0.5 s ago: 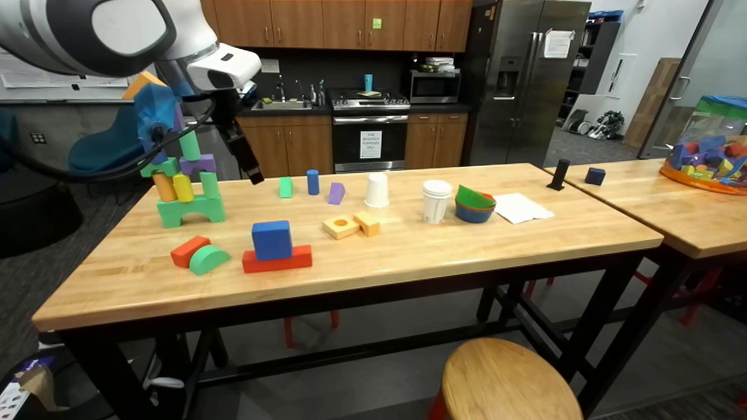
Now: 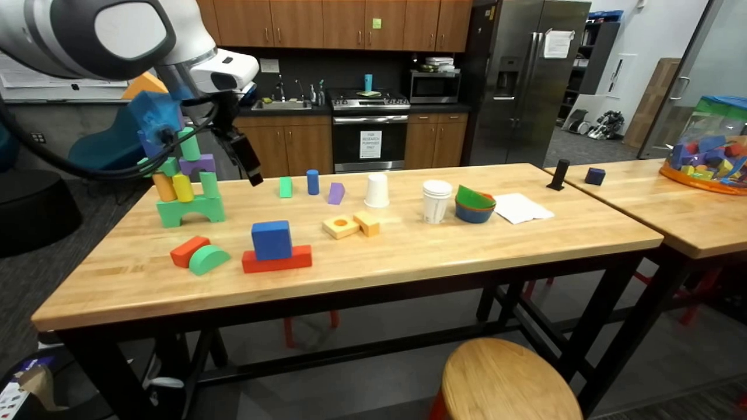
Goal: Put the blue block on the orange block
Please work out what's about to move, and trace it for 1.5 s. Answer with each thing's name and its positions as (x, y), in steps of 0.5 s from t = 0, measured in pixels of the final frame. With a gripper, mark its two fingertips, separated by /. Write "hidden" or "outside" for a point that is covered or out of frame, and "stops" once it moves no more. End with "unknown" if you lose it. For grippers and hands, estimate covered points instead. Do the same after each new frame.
gripper: (257, 184)/(240, 165) (229, 191)/(198, 178) (207, 202)/(160, 194) (208, 204)/(157, 199)

